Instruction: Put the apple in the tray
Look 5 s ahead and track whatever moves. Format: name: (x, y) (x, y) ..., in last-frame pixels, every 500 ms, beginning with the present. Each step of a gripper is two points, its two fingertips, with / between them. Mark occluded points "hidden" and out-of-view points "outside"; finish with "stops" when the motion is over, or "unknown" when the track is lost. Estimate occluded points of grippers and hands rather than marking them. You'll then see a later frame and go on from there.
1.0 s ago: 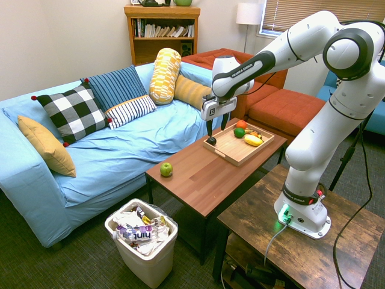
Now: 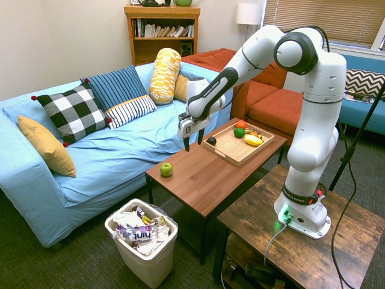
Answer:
green apple: (166, 169) (166, 169) (166, 169) (166, 169) (166, 168) (171, 147) (205, 128) (233, 128) (237, 137) (238, 143) (238, 143)
robot gripper: (187, 151)/(199, 144) (173, 161)/(185, 153) (166, 171)/(178, 163) (164, 173)/(175, 164) (162, 173)/(172, 165) (166, 151)/(176, 145) (200, 131)/(211, 126) (228, 131)/(238, 127) (232, 140)/(242, 136) (234, 146)/(244, 142) (233, 146)/(244, 142)

